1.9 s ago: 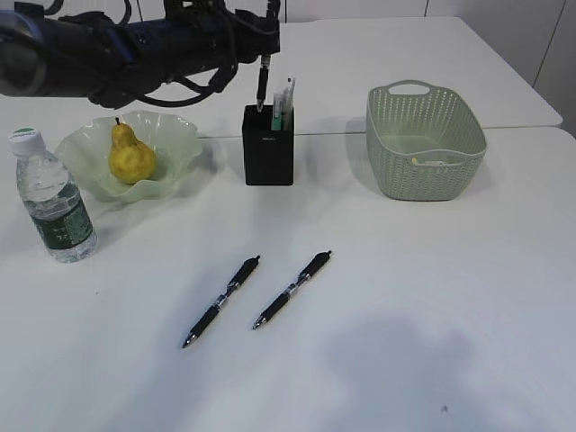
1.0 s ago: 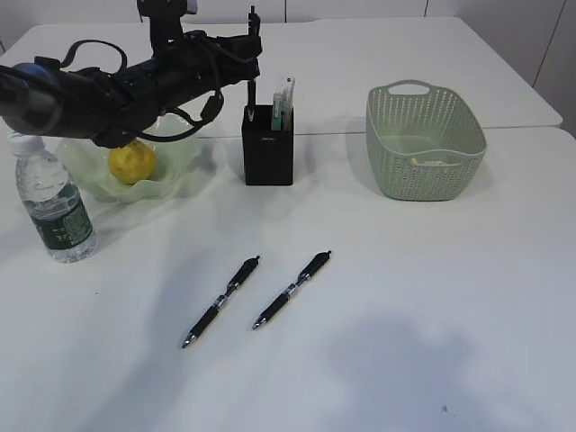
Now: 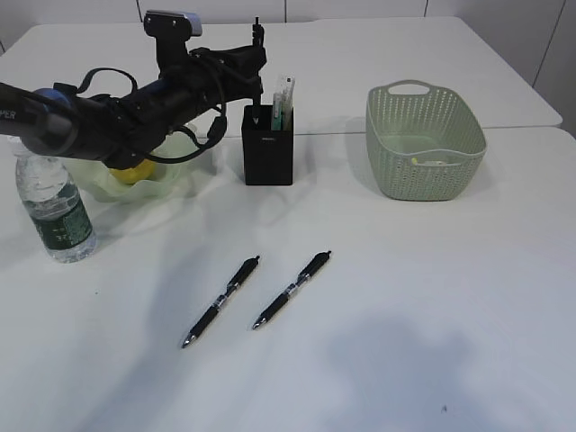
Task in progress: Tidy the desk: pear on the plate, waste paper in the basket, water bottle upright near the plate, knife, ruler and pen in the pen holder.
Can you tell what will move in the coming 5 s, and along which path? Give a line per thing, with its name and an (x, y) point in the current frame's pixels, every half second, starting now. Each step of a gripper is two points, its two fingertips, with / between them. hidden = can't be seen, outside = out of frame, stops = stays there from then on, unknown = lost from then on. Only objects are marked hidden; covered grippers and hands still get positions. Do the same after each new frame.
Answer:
black pen: (256, 71) (263, 120) (265, 130) stops
robot's left gripper: (256, 53)/(261, 54) (252, 53)/(266, 55) (258, 54)/(271, 58) (243, 26)/(258, 29) (237, 8)/(254, 10) (248, 8)/(267, 10) (238, 28)/(258, 22) (230, 49)/(250, 42) (206, 78)/(228, 71) (187, 133)/(211, 132) (170, 168)/(193, 171)

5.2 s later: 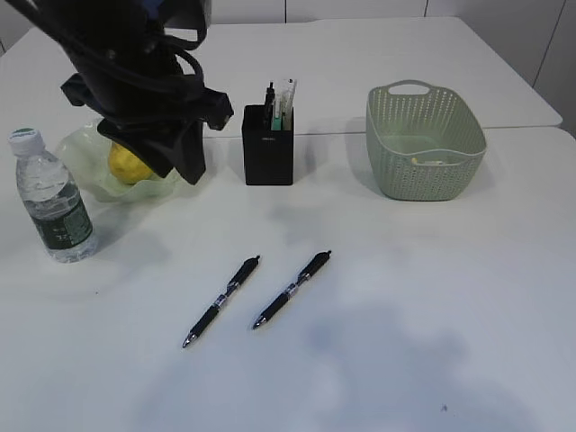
robot's left gripper: (171, 169)/(193, 173) (188, 190)/(208, 196) (211, 223)/(229, 231) (231, 230)/(247, 238) (236, 229)/(259, 240) (223, 233)/(248, 245) (228, 235)/(254, 247) (220, 259)/(244, 272) (212, 264)/(236, 278) (220, 261)/(243, 276) (231, 245)/(254, 260)

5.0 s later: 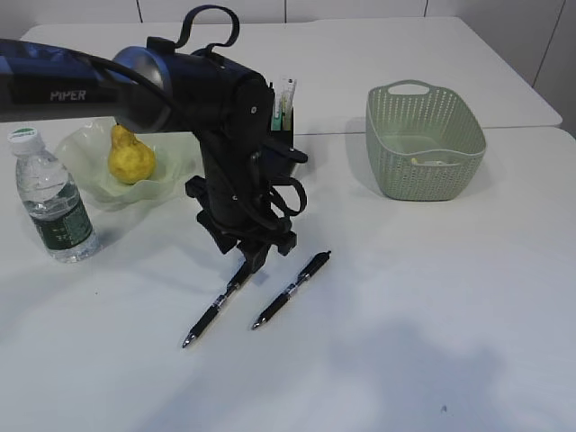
black pen: (221, 301) (221, 301) (221, 301) (221, 301) (225, 294) (237, 271) (248, 251) (259, 236) (259, 209) (252, 167) (255, 130)
robot's left gripper: (231, 245)/(254, 260) (225, 264)/(247, 278) (227, 266)/(248, 280) (229, 267)/(247, 279) (234, 270)/(242, 276) (242, 260)/(248, 263) (269, 220)/(275, 223) (277, 206)/(282, 209) (275, 187)/(281, 189) (269, 136)/(275, 138) (267, 98)/(273, 100)

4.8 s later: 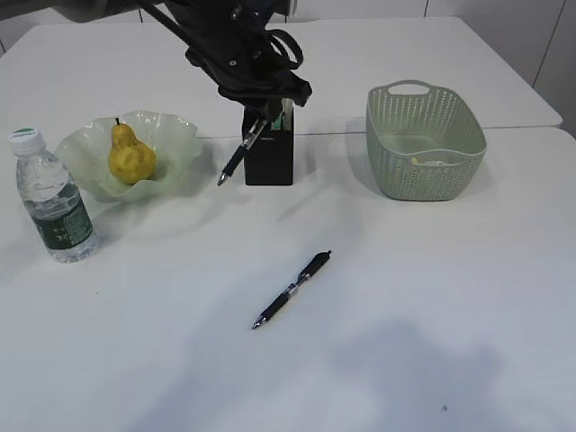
black pen: (249, 140) (266, 107) (261, 77) (259, 39) (266, 53) (271, 66) (272, 79) (270, 93) (267, 109) (267, 117) (269, 131)
robot's left gripper: (264, 109)/(270, 112) (281, 70)/(287, 72) (269, 40)/(275, 41) outside (271, 11)/(277, 12) (273, 29)/(279, 30) (276, 55)/(282, 55) (273, 62)/(279, 63) (272, 81)/(277, 83) (271, 87)/(277, 88) (263, 94)/(281, 98)

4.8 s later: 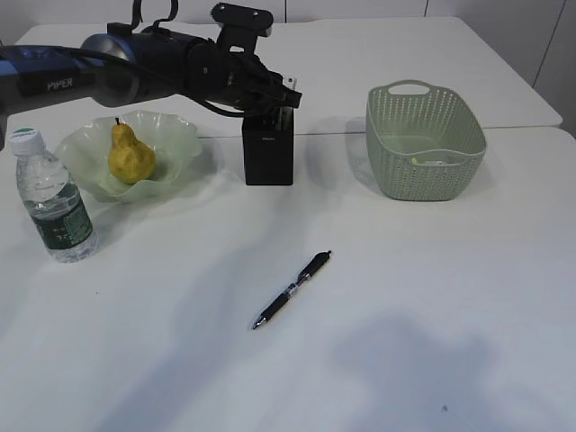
robot's left gripper: (265, 91)/(281, 94) (259, 91)/(278, 95) (242, 80)/(261, 85) (261, 104)/(281, 111) (282, 145)/(301, 151) (307, 173)/(326, 180) (303, 197)/(329, 207) (303, 216)/(330, 229) (296, 231)/(323, 246) (297, 229)/(323, 244) (291, 240)/(316, 256)

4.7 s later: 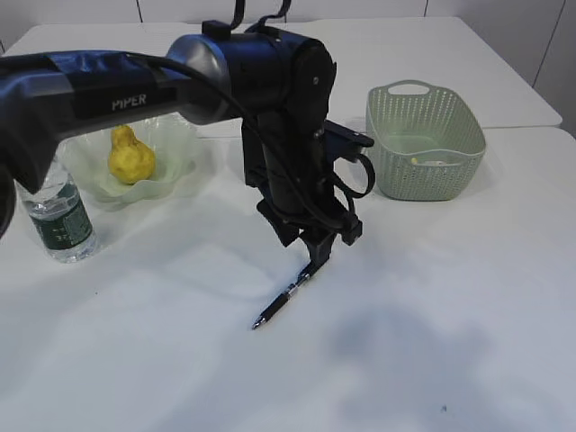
black pen: (292, 289) (292, 289) (292, 289) (292, 289) (292, 289) (292, 289) (292, 289) (292, 289) (292, 290) (300, 275) (308, 244)
robot's left gripper: (293, 238)/(318, 253) (291, 240)/(316, 255) (289, 240)/(314, 256) (284, 258)/(308, 274) (291, 260)/(315, 275) (296, 255)/(320, 270) (299, 257)/(322, 272) (301, 264)/(322, 278) (306, 265)/(319, 274) (317, 257)/(323, 260) (338, 223)/(343, 226)

